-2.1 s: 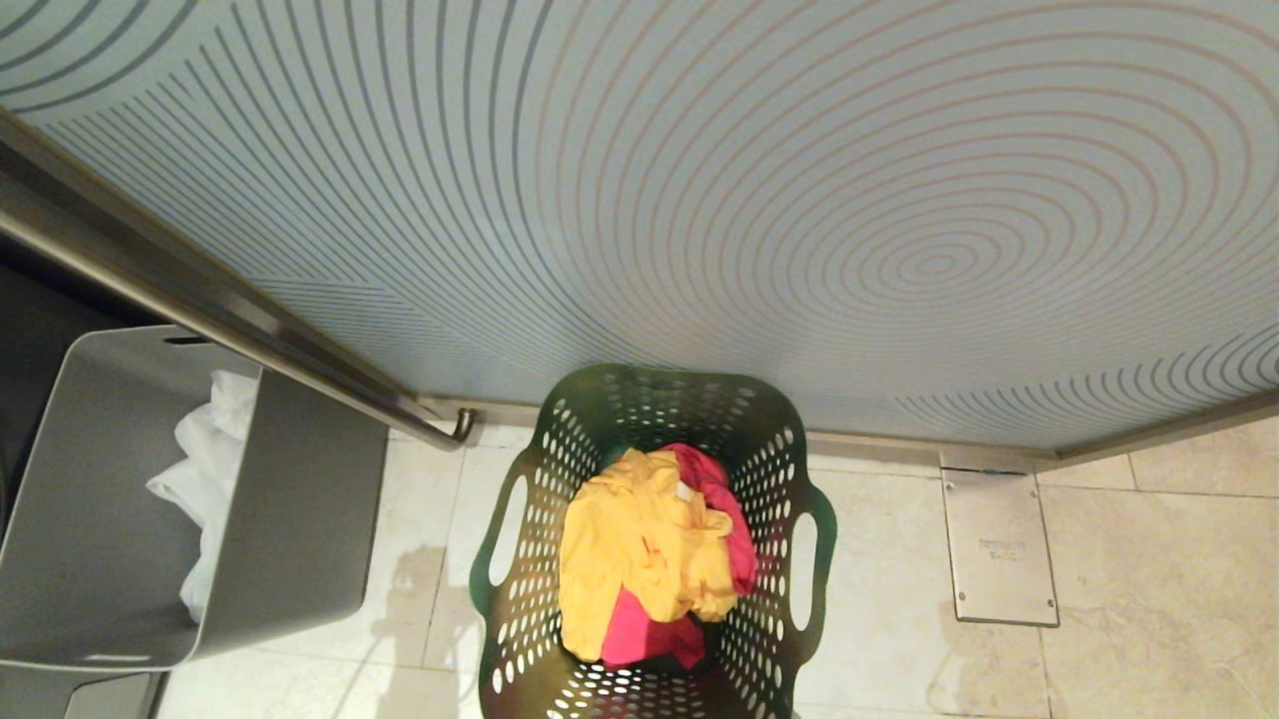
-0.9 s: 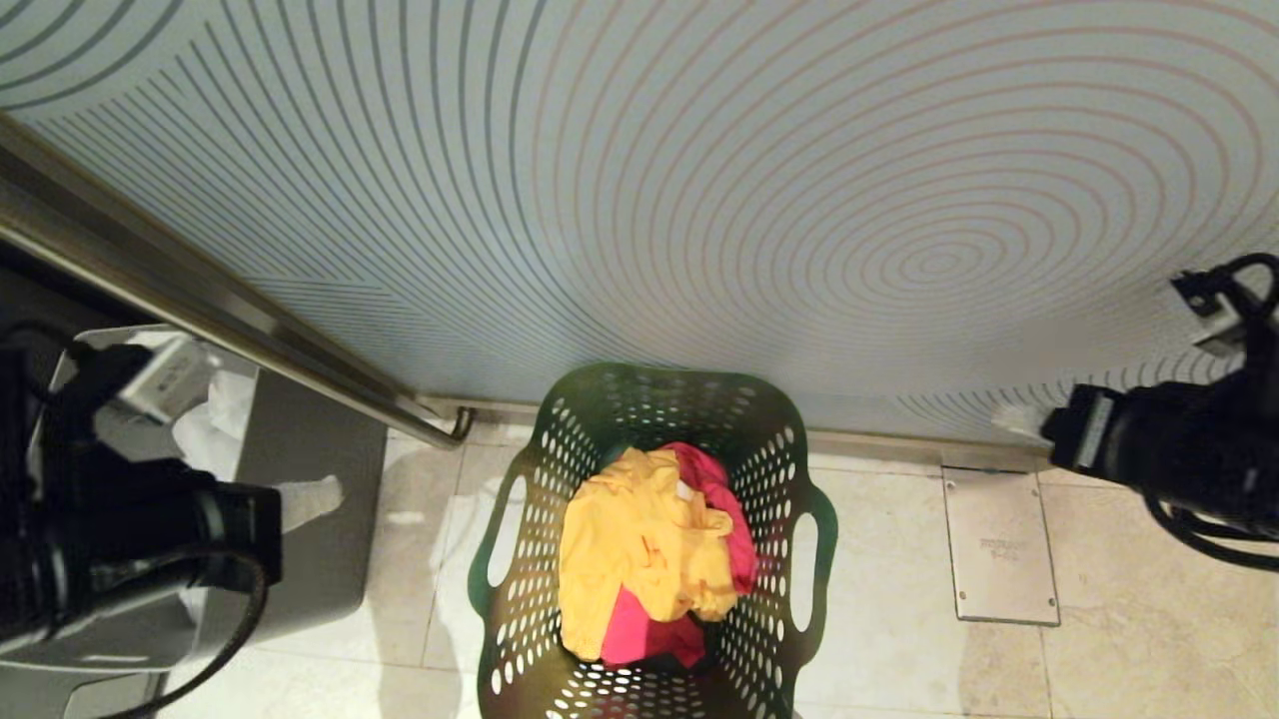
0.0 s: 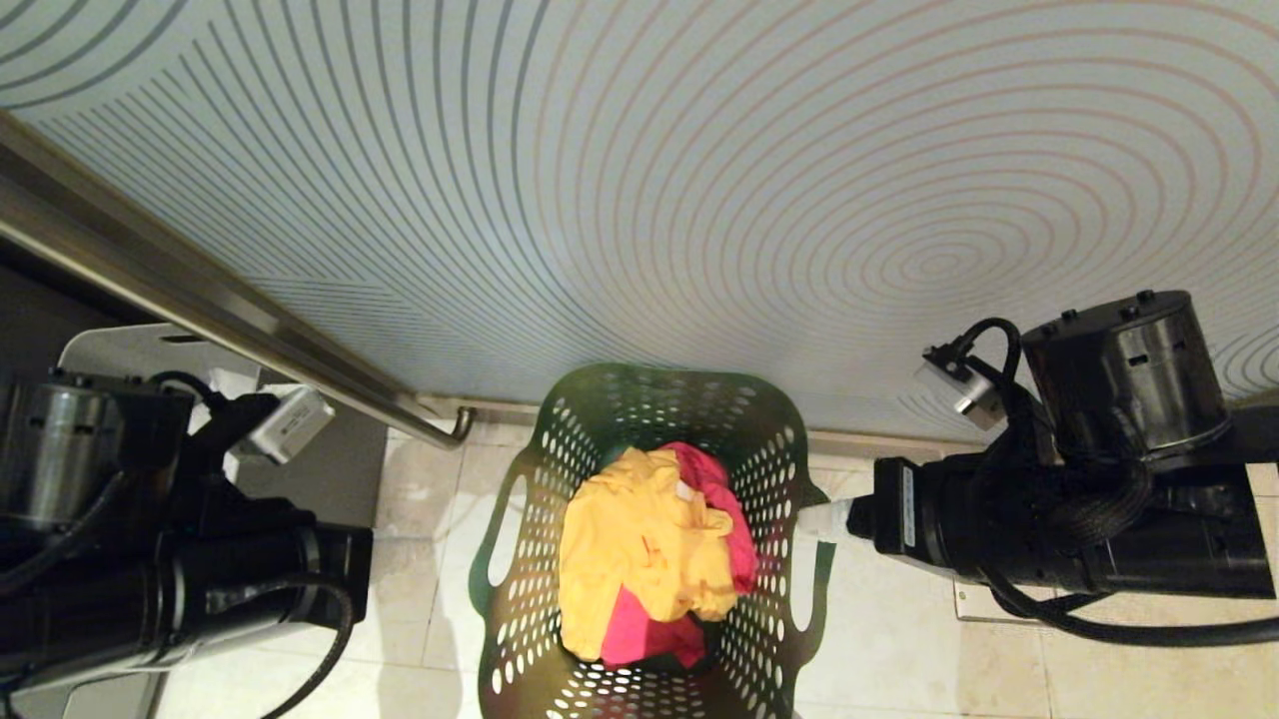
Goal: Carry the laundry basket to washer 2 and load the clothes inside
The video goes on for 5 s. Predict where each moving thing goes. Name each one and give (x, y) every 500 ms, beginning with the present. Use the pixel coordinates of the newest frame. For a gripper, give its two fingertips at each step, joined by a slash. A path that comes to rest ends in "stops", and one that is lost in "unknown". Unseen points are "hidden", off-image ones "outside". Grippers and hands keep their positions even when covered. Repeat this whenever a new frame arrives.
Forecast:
left gripper: (434, 547)/(434, 561) (463, 541)/(463, 555) (498, 533)/(498, 547) (522, 525)/(522, 539) (537, 518)/(537, 532) (549, 512)/(549, 526) (560, 511)/(560, 525) (558, 517)/(558, 531) (558, 521)/(558, 535) (560, 529)/(560, 543) (565, 534)/(565, 548)
right gripper: (799, 513)/(799, 527) (778, 544)/(780, 559) (763, 586)/(767, 602) (766, 613)/(771, 629) (777, 617)/(783, 633) (777, 589)/(781, 603) (763, 547)/(767, 561) (754, 517)/(758, 531) (730, 482)/(734, 496) (713, 484)/(717, 498) (684, 506)/(688, 520)

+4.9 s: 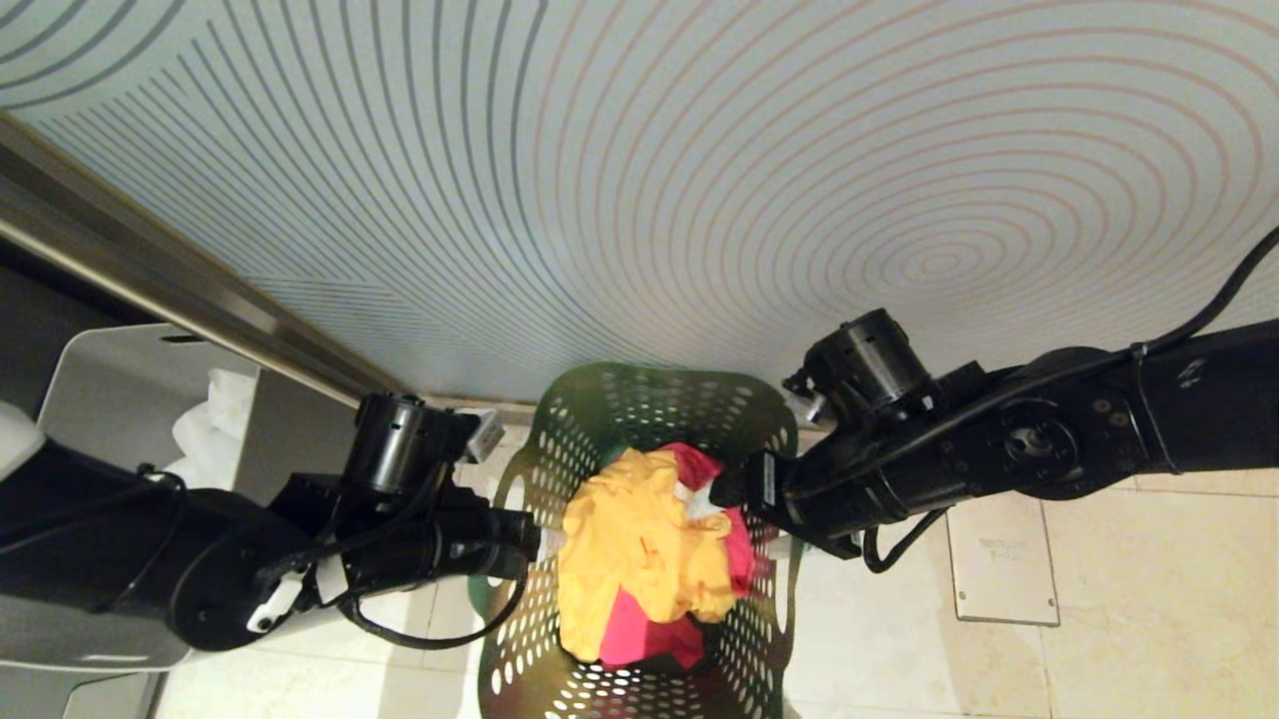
green laundry basket: (646, 555) (644, 555) (640, 557) (640, 558) (641, 559) (642, 561) (643, 563) (643, 565) (642, 569) (642, 571) (628, 577)
left gripper: (564, 535)/(564, 549) (571, 530)/(571, 544) (587, 528)/(587, 542) (594, 530)/(594, 544) (597, 534)/(597, 548) (592, 539)/(592, 553) (585, 544)/(585, 558) (578, 549)/(578, 563) (576, 553)/(576, 567) (572, 559)/(572, 573) (558, 578)/(558, 592)
right gripper: (685, 503)/(690, 517) (678, 522)/(682, 536) (674, 536)/(678, 550) (678, 540)/(682, 554) (684, 541)/(688, 555) (691, 544)/(694, 558) (698, 547)/(701, 561) (705, 551)/(707, 565) (702, 549)/(704, 563) (703, 549)/(705, 563) (696, 541)/(698, 557)

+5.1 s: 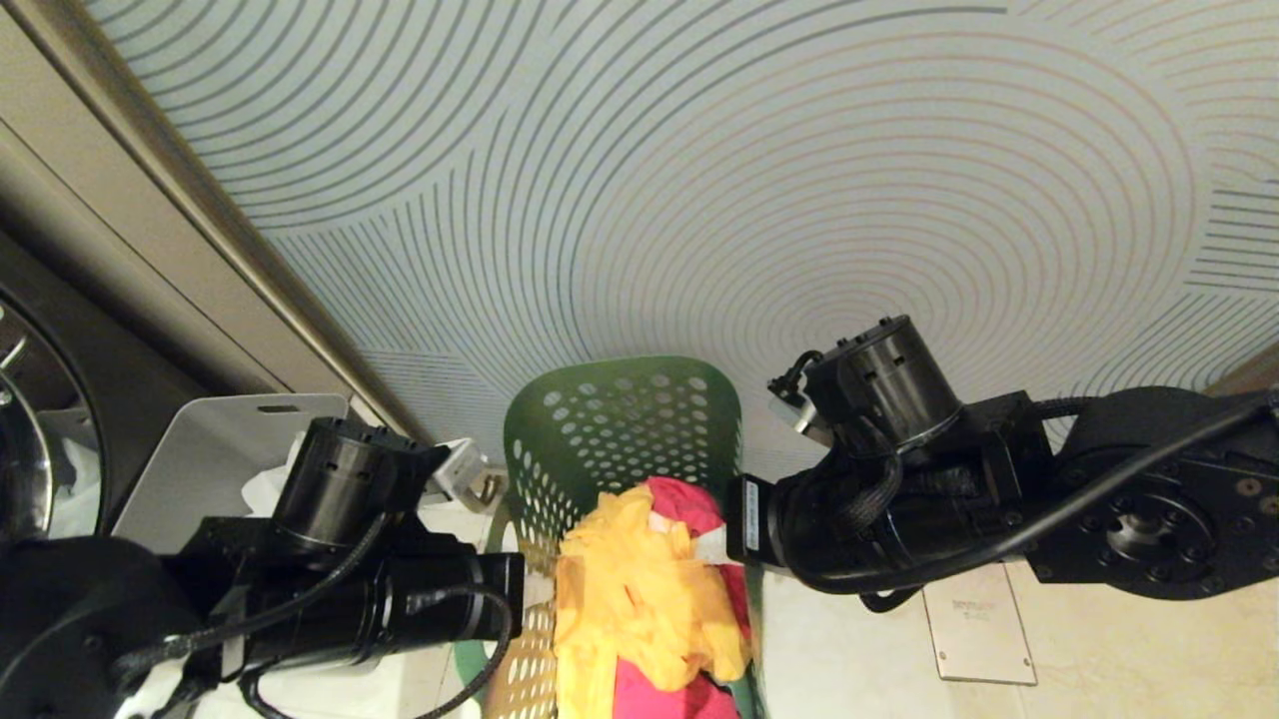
green laundry basket: (624, 579) (614, 594) (617, 597) (624, 602) (629, 608) (636, 612) stops
left gripper: (554, 583)/(554, 597) (539, 611)/(539, 627) (538, 631)/(538, 647) (541, 641)/(541, 657) (545, 641)/(545, 657) (551, 643)/(551, 659) (562, 643)/(562, 659) (567, 645)/(567, 661) stops
right gripper: (693, 539)/(695, 555) (688, 543)/(690, 559) (696, 536)/(696, 552) (702, 540)/(704, 556) (707, 546)/(707, 562) (711, 555)/(712, 571) (715, 561)/(716, 577) (716, 560)/(718, 576) (717, 561)/(719, 577) (711, 559)/(712, 575) (705, 558)/(705, 574)

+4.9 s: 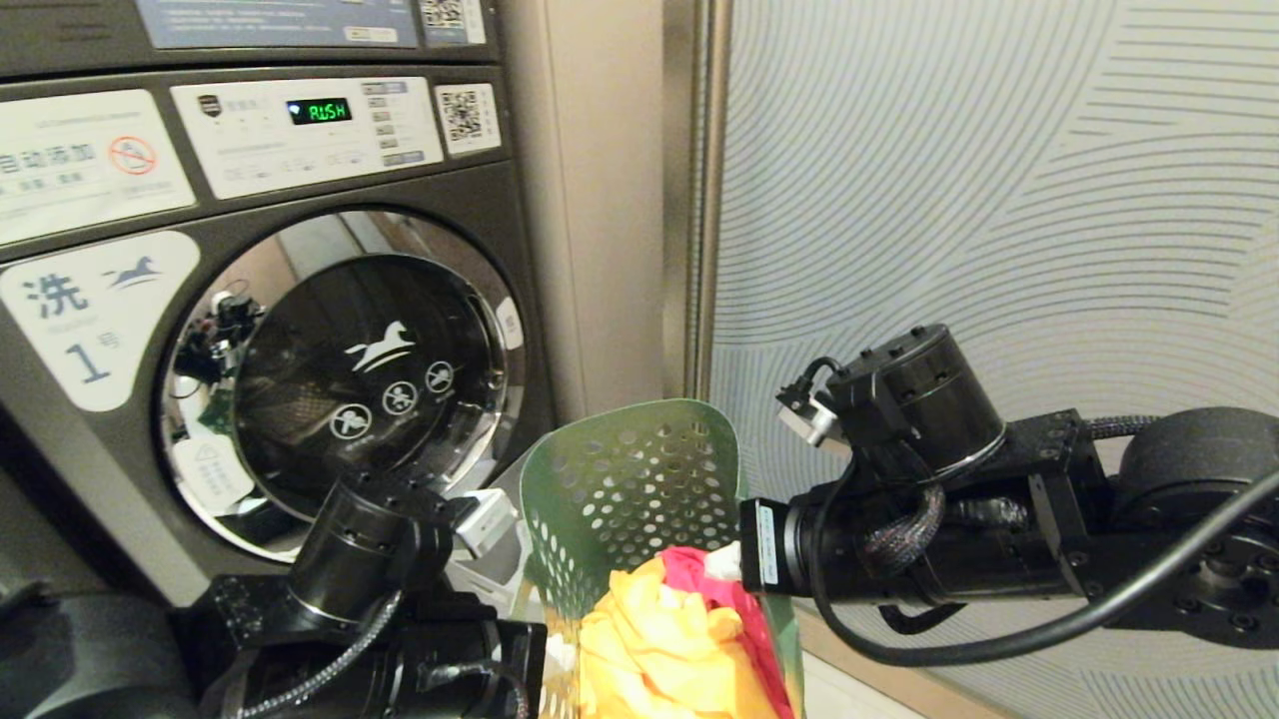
green laundry basket: (646, 617) (639, 619) (637, 619) (640, 621) (671, 619) (715, 615) (778, 613) (859, 613) (892, 623) (895, 635) (896, 638)
left gripper: (574, 649)/(574, 665) (568, 654)/(568, 670) (566, 652)/(566, 668) (568, 651)/(568, 667) (610, 628)/(610, 643) (670, 593)/(670, 608) (740, 578)/(740, 591) (819, 579)/(819, 591) (849, 586)/(849, 598) (857, 603)/(857, 615) (863, 608)/(863, 620)
right gripper: (705, 557)/(705, 573) (702, 561)/(704, 577) (701, 561)/(703, 577) (706, 565)/(706, 581) (732, 562)/(733, 577) (770, 553)/(771, 568) (831, 545)/(833, 559) (914, 538)/(916, 550) (936, 552)/(938, 564) (941, 560)/(943, 572) (944, 563)/(946, 575)

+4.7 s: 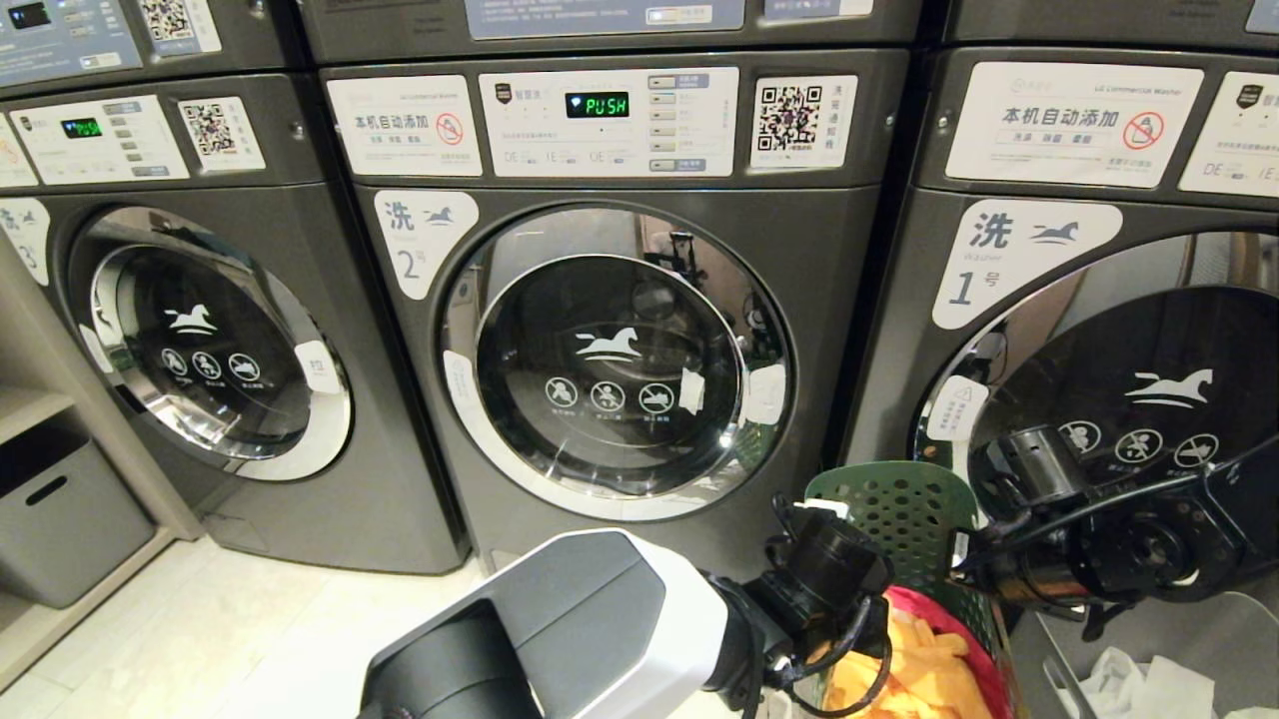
left gripper: (859, 609)/(859, 621) (865, 608)/(865, 620) (870, 606)/(870, 618) (876, 608)/(876, 620) (884, 616)/(884, 628) stops
right gripper: (943, 561)/(945, 573) (945, 564)/(947, 576) (946, 567)/(948, 579) (949, 573)/(951, 585) (955, 583)/(957, 595) (961, 590)/(963, 602) (961, 591)/(963, 603) (956, 592)/(958, 604) stops

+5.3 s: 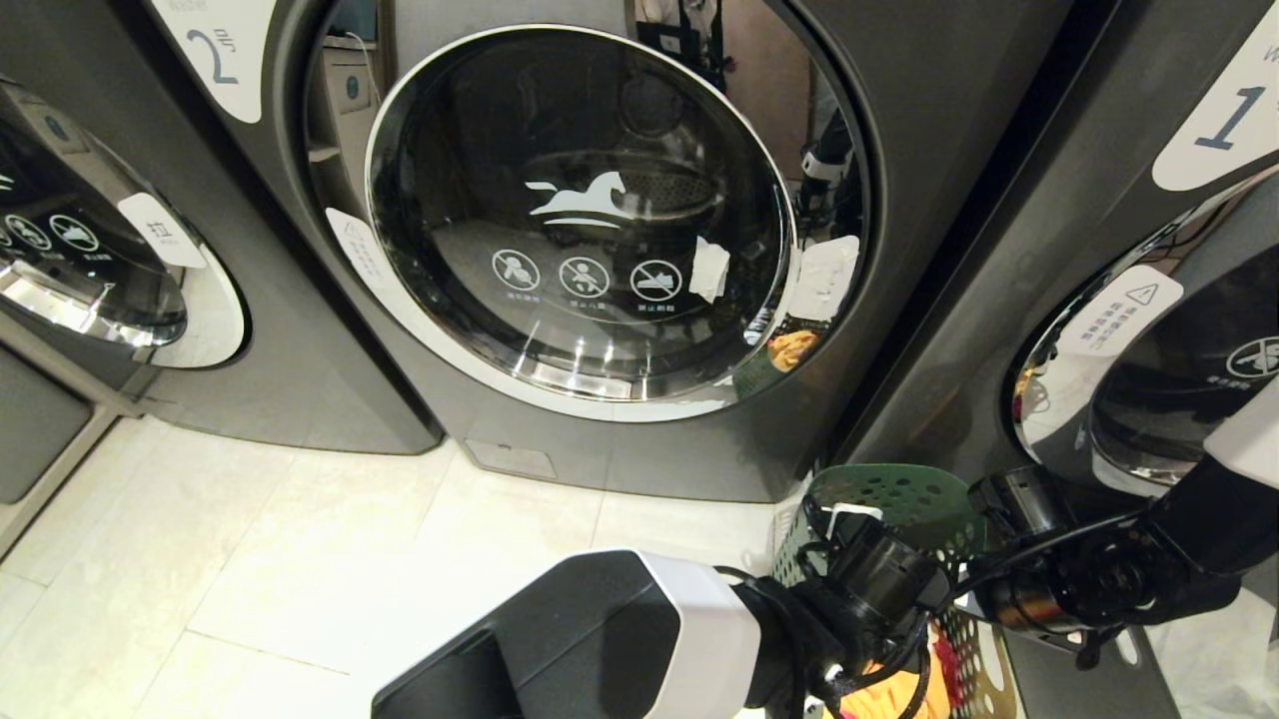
green laundry basket: (891, 631) (889, 633) (889, 635) (911, 635) (970, 629) (979, 629) stops
left gripper: (887, 613)/(887, 625) (877, 625)/(877, 637) (871, 631)/(871, 643) (860, 621)/(860, 633) (838, 618)/(838, 630) (821, 622)/(821, 634) (811, 627)/(811, 639) (801, 634)/(801, 646) (765, 633)/(765, 646) (623, 613)/(623, 629) (354, 577)/(354, 593)
right gripper: (951, 595)/(953, 607) (952, 595)/(954, 607) (957, 595)/(959, 607) (1014, 598)/(1016, 610) (1060, 602)/(1062, 614) (1075, 612)/(1077, 624) (1079, 626)/(1081, 638) (1087, 639)/(1089, 651) (1085, 634)/(1087, 647) (1126, 641)/(1127, 656) (1217, 659)/(1217, 675)

